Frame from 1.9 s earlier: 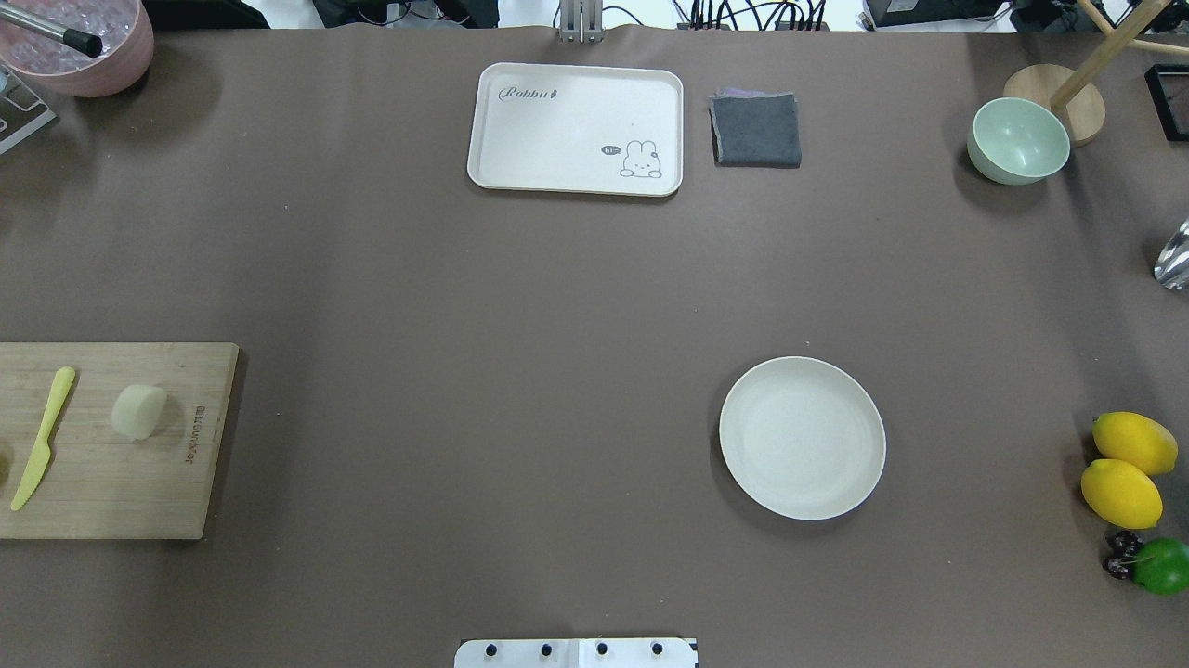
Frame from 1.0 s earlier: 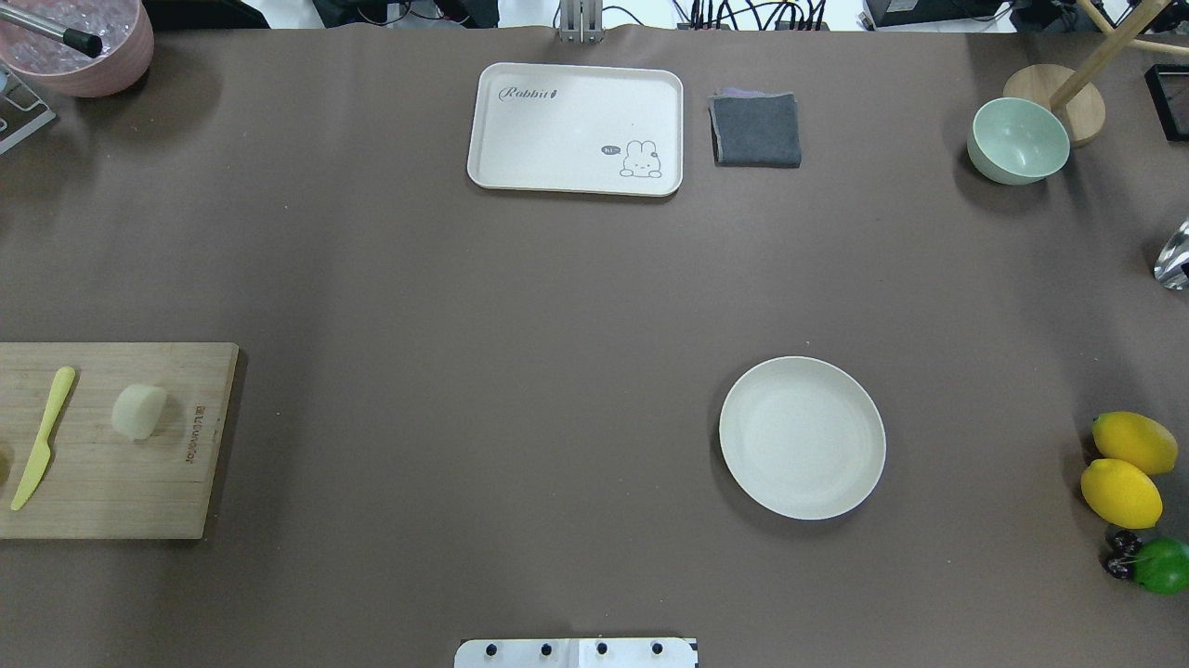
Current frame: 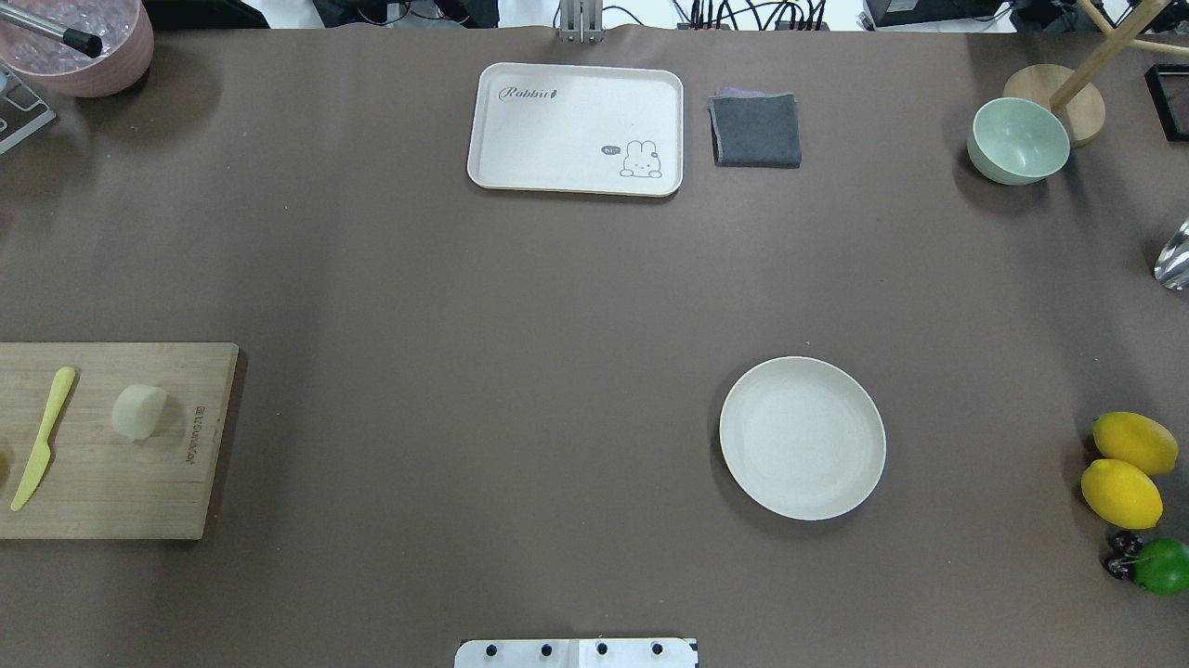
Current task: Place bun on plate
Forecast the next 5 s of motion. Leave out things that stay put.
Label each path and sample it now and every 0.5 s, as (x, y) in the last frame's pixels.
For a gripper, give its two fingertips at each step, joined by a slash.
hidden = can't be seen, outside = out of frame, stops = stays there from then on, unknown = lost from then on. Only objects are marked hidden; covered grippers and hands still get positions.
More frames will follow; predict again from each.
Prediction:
round white plate: (803, 438) (803, 438) (803, 438) (803, 438) (803, 438) (803, 438) (806, 443) (734, 418) (656, 392) (607, 375) (592, 375)
robot's left gripper: outside outside outside outside outside outside outside outside outside (32, 364)/(102, 348) (91, 402)/(159, 393)
robot's right gripper: outside outside (1138, 264)/outside (920, 307)/(982, 308) (860, 381)/(902, 378) (847, 421)/(882, 414) (869, 427)/(882, 424) (847, 419)/(851, 419) (735, 384)/(738, 384) (680, 368)/(683, 368) (667, 370)/(670, 370)

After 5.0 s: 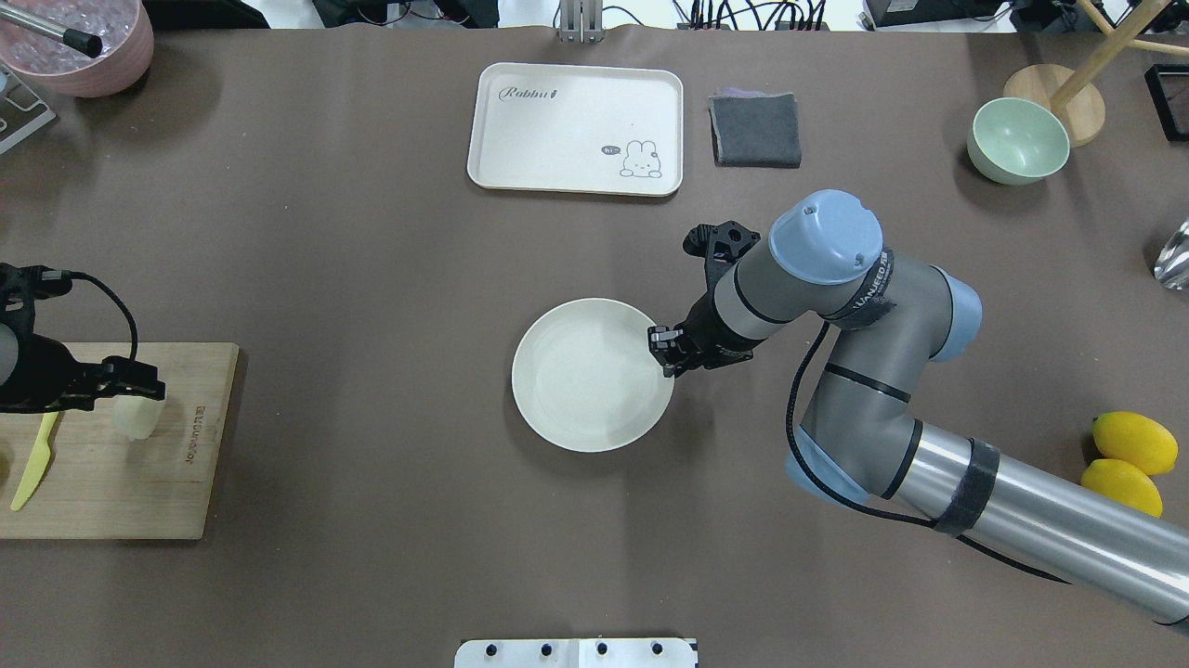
pale steamed bun: (139, 412) (139, 412) (144, 412) (165, 399) (278, 347) (455, 351) (568, 358) (579, 371) stops
robot's left gripper: (88, 401)/(157, 391) (109, 412)/(170, 406) (127, 412)/(164, 408) (157, 399)/(181, 397) (263, 348)/(287, 343) (447, 347)/(471, 340) (552, 359)/(577, 350) (560, 374)/(591, 363) (540, 358)/(595, 338) (336, 266)/(405, 254) outside/(46, 196)
robot's right gripper: (667, 370)/(670, 370) (662, 371)/(665, 371) (652, 374)/(667, 375) (638, 360)/(699, 366) (709, 321)/(771, 331) (854, 290)/(912, 292) (956, 300)/(1012, 295) (970, 305)/(1026, 299) (972, 301)/(1028, 296) (1010, 271)/(1064, 266) (1055, 265)/(1110, 259)

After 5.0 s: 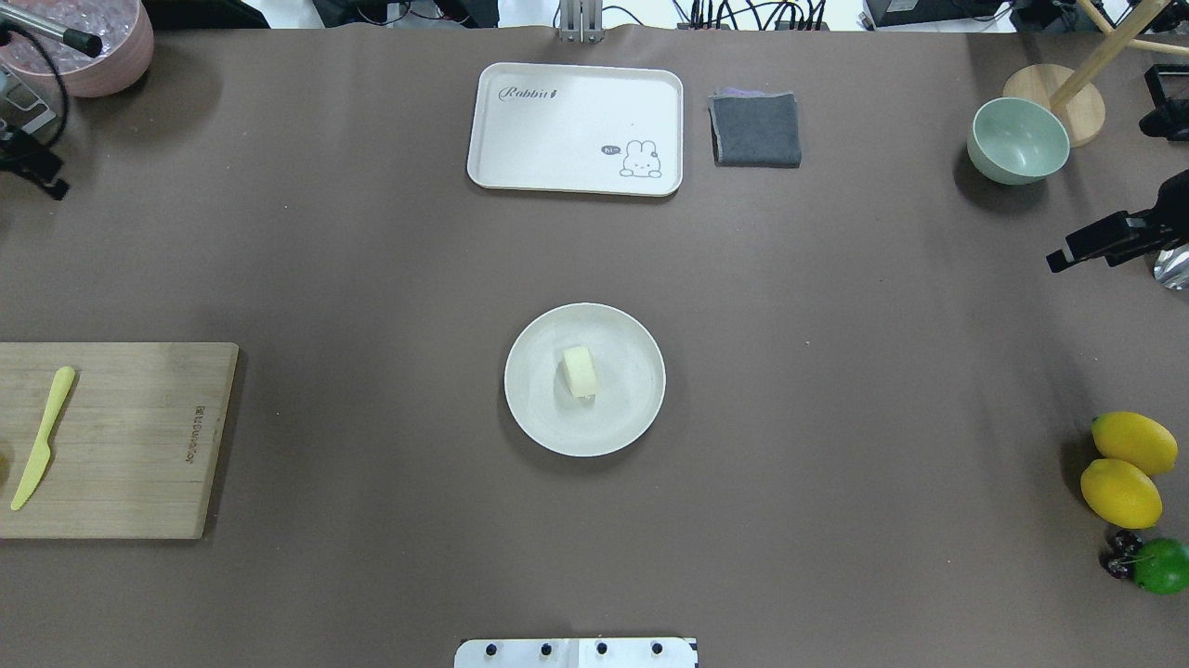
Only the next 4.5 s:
robot's left gripper: outside/(67, 195) outside outside outside outside outside outside outside stops
robot's right gripper: (1051, 265)/(1105, 259) (1119, 263)/(1176, 252) (1166, 254)/outside outside outside outside outside outside outside outside

